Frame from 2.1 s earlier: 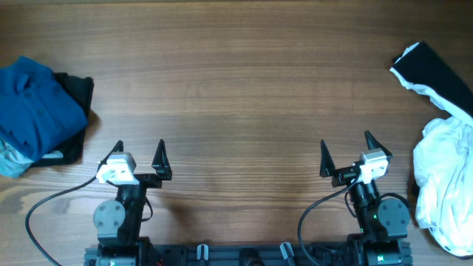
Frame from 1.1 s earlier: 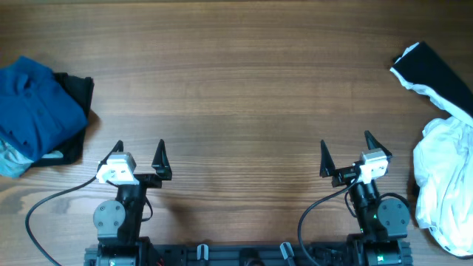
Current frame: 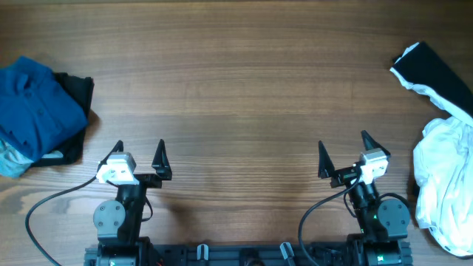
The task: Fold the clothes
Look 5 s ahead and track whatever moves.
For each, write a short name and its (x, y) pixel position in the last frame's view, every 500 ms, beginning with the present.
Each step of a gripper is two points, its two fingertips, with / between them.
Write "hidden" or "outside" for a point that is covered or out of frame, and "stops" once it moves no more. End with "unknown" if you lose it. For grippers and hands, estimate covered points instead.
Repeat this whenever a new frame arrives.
white t-shirt: (446, 168) (446, 168) (446, 168) (446, 168) (446, 168) (446, 168) (446, 168) (446, 168) (446, 167) (444, 151) (444, 144)
black garment with white logo: (445, 96) (445, 96) (445, 96) (445, 96) (445, 96) (445, 96) (445, 96) (445, 96) (445, 97) (446, 110) (446, 118)
robot's left gripper: (122, 142)/(160, 141) (119, 138)/(158, 137) (123, 130)/(161, 124) (122, 126)/(160, 119) stops
robot's right gripper: (320, 141)/(359, 131) (326, 134)/(366, 125) (321, 116)/(358, 114) (369, 117)/(402, 141) (411, 146)/(431, 176) (411, 157)/(429, 180) (411, 161)/(432, 186) (416, 163)/(435, 185) (421, 169)/(434, 183) (420, 173)/(420, 173) (341, 102)/(343, 102)

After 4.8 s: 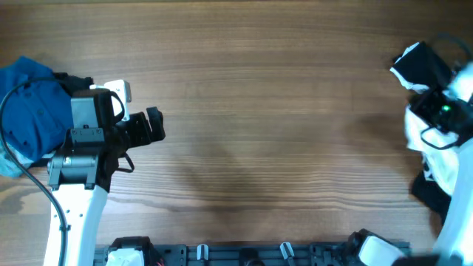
white t-shirt: (443, 142) (445, 146) (436, 142) (427, 139) (421, 139) (424, 150) (421, 150) (416, 147) (330, 137) (304, 133) (303, 133)
black garment with white logo: (446, 118) (446, 118) (449, 126) (451, 129) (451, 129) (451, 131) (452, 134) (452, 137) (419, 133) (409, 136) (409, 137)
robot's left gripper: (121, 123)/(160, 116) (121, 123)/(160, 116) (121, 123)/(160, 116) (121, 123)/(160, 116) (121, 123)/(160, 115) (121, 122)/(160, 115) (121, 122)/(160, 115) (121, 122)/(160, 115) (121, 120)/(160, 113) (132, 117)/(169, 112) (205, 117)/(234, 120)
robot's right gripper: (405, 93)/(406, 94) (323, 114)/(335, 115) (378, 114)/(401, 129) (398, 120)/(398, 120) (331, 73)/(331, 73) (319, 88)/(339, 92) (380, 105)/(407, 121) (372, 120)/(372, 120) (252, 97)/(258, 94) (295, 82)/(327, 84) (361, 96)/(390, 110)

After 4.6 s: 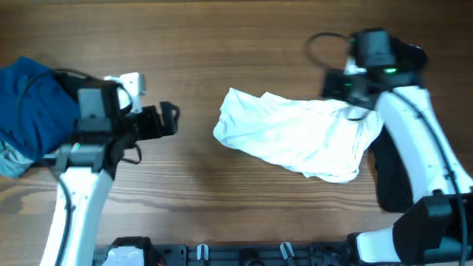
white t-shirt: (303, 133) (303, 133) (302, 132) (260, 133) (252, 133) (259, 129) (260, 128) (259, 128) (259, 128) (238, 111) (222, 98)
black garment with white logo: (409, 137) (409, 137) (409, 137) (377, 141) (370, 142) (398, 144) (406, 144) (412, 150) (415, 155) stops
robot's left gripper: (141, 115)/(177, 111) (212, 120)/(240, 123) (208, 116)/(208, 116) (156, 105)/(157, 105) (156, 105)/(157, 105) (147, 104)/(147, 104) (145, 98)/(145, 98) (145, 100)/(145, 100) (146, 101)/(146, 101) (139, 76)/(140, 76) (111, 77)/(140, 59)
robot's right gripper: (327, 87)/(358, 95) (360, 98)/(390, 111) (360, 100)/(385, 111) (336, 98)/(362, 101) (329, 114)/(329, 114) (438, 106)/(439, 107) (420, 91)/(432, 103) (301, 75)/(321, 77) (291, 93)/(303, 94) (308, 86)/(308, 86) (339, 79)/(339, 79)

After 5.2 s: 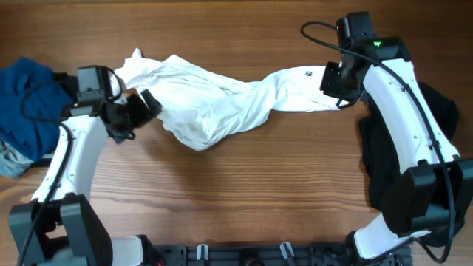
white t-shirt: (222, 99) (222, 99) (222, 100) (213, 110) (209, 115) stops
robot's left gripper: (135, 127)/(162, 108) (181, 147)/(206, 129) (198, 143)/(202, 140) (150, 153)/(150, 153) stops
robot's right gripper: (332, 91)/(338, 92) (330, 90)/(337, 92) (330, 92)/(338, 94) (319, 76)/(333, 80) (297, 74)/(312, 79) (306, 83)/(321, 88) (308, 92)/(320, 95) (310, 98)/(321, 101) (310, 100)/(323, 104) (310, 103)/(319, 106) (316, 99)/(321, 101)

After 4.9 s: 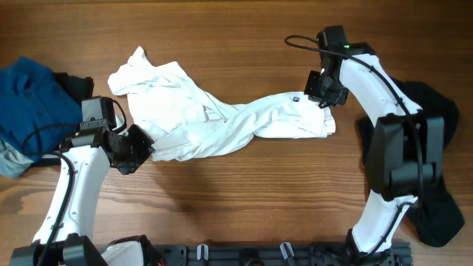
white t-shirt: (210, 117) (210, 117) (210, 117) (210, 117) (210, 117) (210, 117) (210, 117) (218, 108) (241, 92) (244, 104) (233, 31)
robot's left gripper: (153, 151)/(153, 151) (153, 151)/(153, 151) (153, 151)/(153, 151) (153, 151)/(153, 151) (153, 151)/(153, 151) (153, 151)/(153, 151) (153, 151)/(153, 151) (126, 113)/(126, 113) (108, 108)/(108, 108) (115, 92)/(115, 92) outside
robot's right gripper: (314, 99)/(321, 101) (315, 100)/(328, 104) (313, 101)/(326, 105) (313, 100)/(326, 103) (313, 101)/(326, 104) (313, 109)/(325, 112) (319, 111)/(319, 111) (340, 66)/(340, 66) (384, 77)/(385, 77) (377, 58)/(377, 58) outside

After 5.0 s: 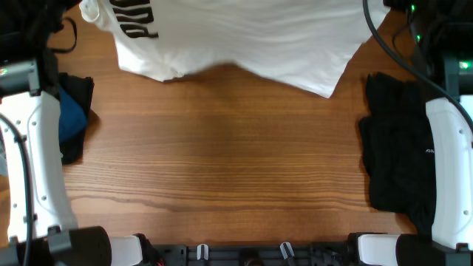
white t-shirt: (233, 31) (229, 98) (229, 103) stops
robot's left gripper: outside (158, 126)/(158, 126) (145, 159)/(161, 149) (180, 157)/(198, 158) (177, 159)/(188, 159) (178, 162)/(187, 163) (180, 166)/(185, 166) (173, 160)/(173, 160) (141, 159)/(142, 159) (153, 161)/(177, 155) (151, 159)/(173, 150)
robot's right gripper: outside (358, 123)/(359, 123) (349, 140)/(363, 142) (343, 134)/(356, 137) (343, 134)/(356, 137) (343, 134)/(356, 137) (343, 134)/(356, 137) (341, 132)/(357, 136) (338, 129)/(356, 133) (335, 134)/(352, 138) (335, 134)/(353, 138)

